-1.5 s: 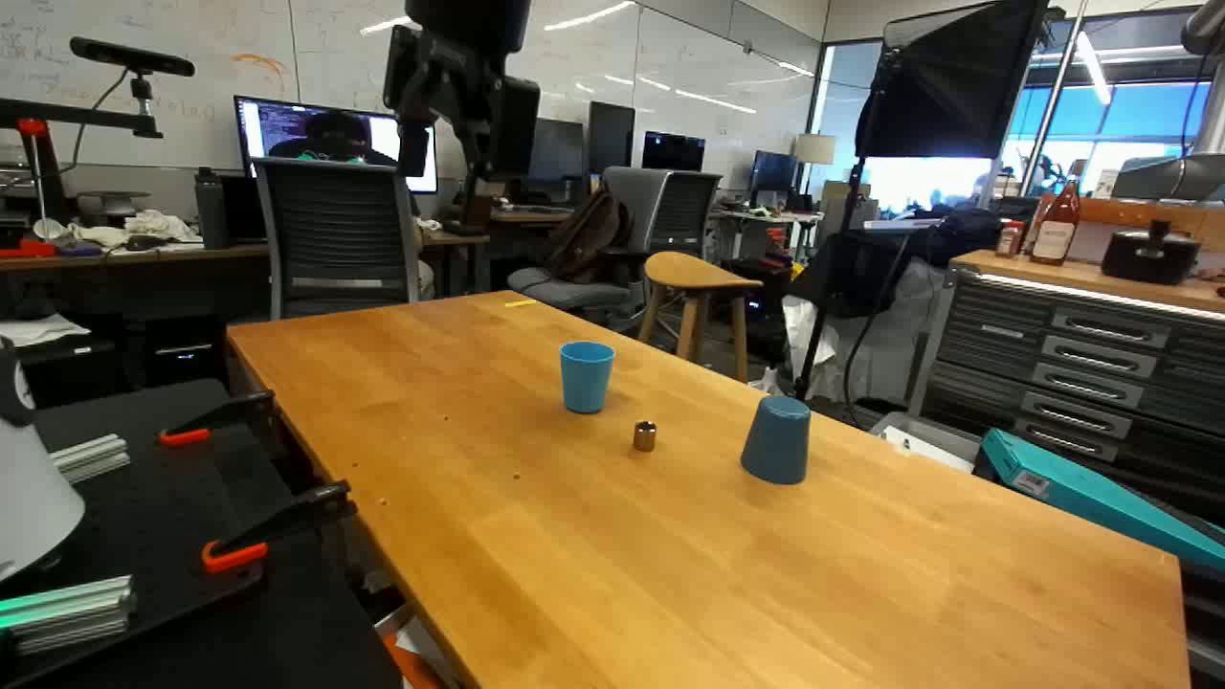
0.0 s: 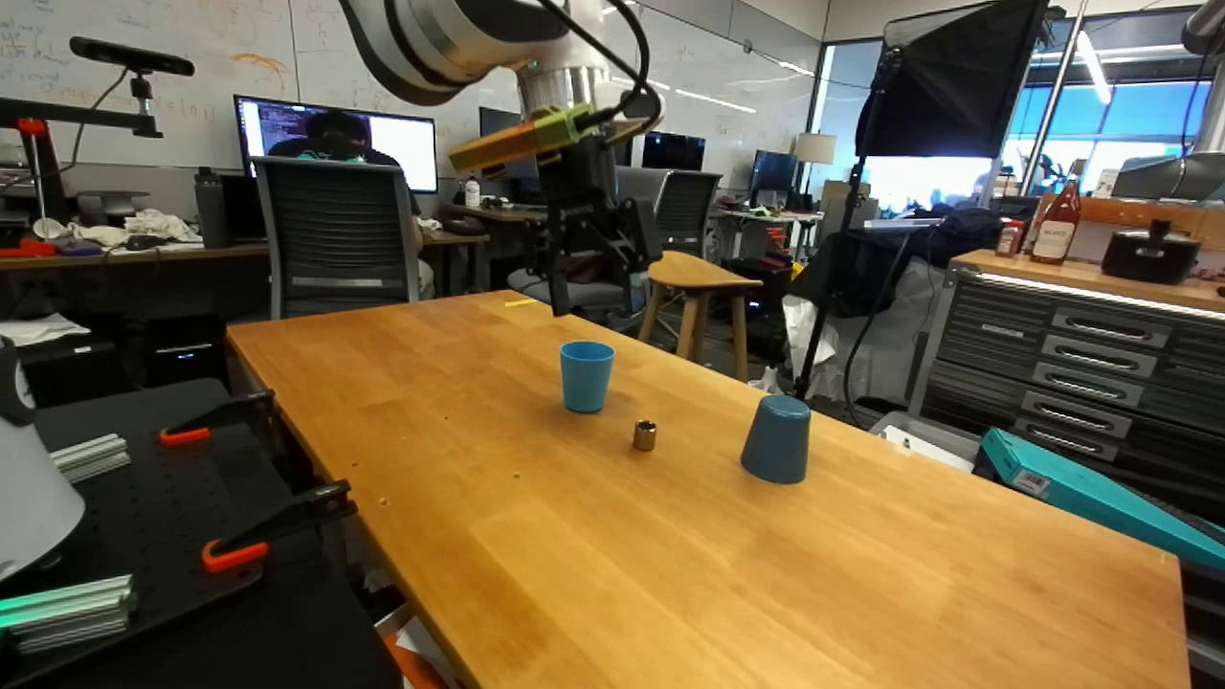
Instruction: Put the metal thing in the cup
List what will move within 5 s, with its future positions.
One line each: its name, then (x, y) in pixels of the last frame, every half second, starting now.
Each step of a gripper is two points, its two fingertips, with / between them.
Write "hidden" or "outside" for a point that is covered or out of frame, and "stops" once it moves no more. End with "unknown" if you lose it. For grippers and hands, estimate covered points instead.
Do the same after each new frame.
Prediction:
small metal cylinder: (645, 436) (645, 436) (645, 436) (645, 436) (645, 436) (645, 436) (645, 436) (640, 435) (626, 399) (609, 354) (595, 335)
gripper: (633, 314)/(565, 317) (627, 363)/(564, 360) (627, 394)/(574, 377) (684, 424)/(631, 405) (677, 452)/(628, 430) (659, 440)/(614, 420) (647, 442)/(618, 427) (646, 443)/(633, 436) (655, 410)/(641, 404) (623, 359)/(609, 353) (600, 346)/(586, 338)

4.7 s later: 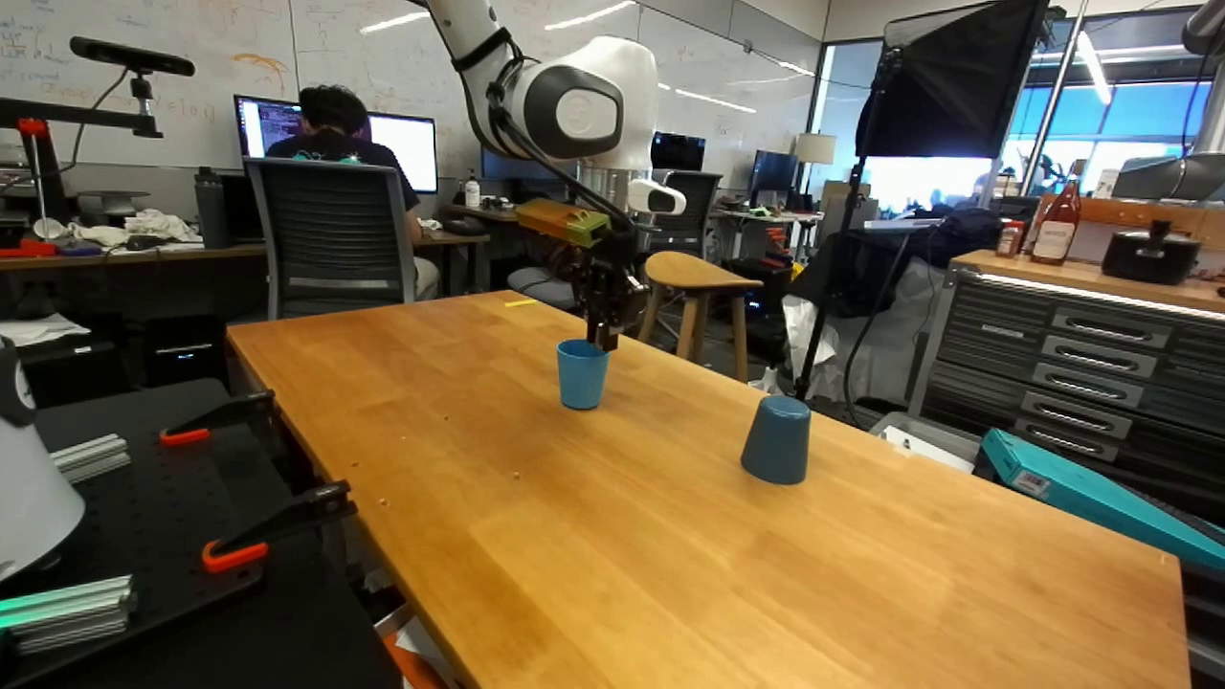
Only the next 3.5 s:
gripper: (609, 351)/(596, 344) (599, 347)/(585, 340) (598, 356)/(585, 349) (591, 371)/(578, 363) (596, 371)/(575, 359) (610, 350)/(596, 343) (622, 325)/(614, 321) (673, 265)/(632, 257)

